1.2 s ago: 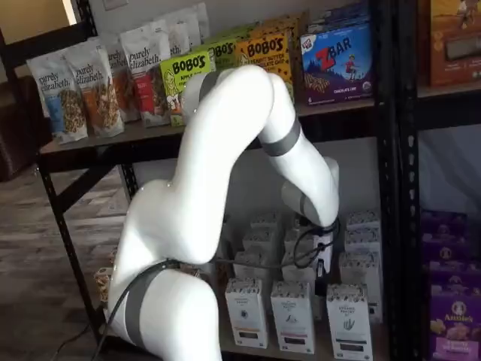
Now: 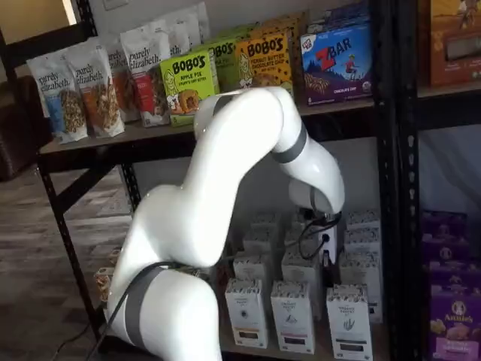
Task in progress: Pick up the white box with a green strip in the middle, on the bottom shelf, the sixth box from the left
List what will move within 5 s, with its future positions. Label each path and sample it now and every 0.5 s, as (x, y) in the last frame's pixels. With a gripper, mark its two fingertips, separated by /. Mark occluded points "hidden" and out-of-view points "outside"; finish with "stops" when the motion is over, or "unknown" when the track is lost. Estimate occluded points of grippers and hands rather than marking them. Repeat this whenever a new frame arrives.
white box with green strip: (349, 323) (349, 323) (349, 323) (349, 323) (349, 323) (349, 323) (349, 324) (349, 325) (346, 326) (335, 326) (324, 326)
gripper: (328, 283)/(329, 260) (329, 293)/(331, 270) (330, 301)/(332, 277) (330, 307)/(332, 284) (335, 312)/(336, 289) (338, 316)/(339, 292) (339, 315)/(339, 295) (338, 314)/(338, 298) (338, 313)/(338, 299) (329, 312)/(330, 297) (312, 315)/(313, 298)

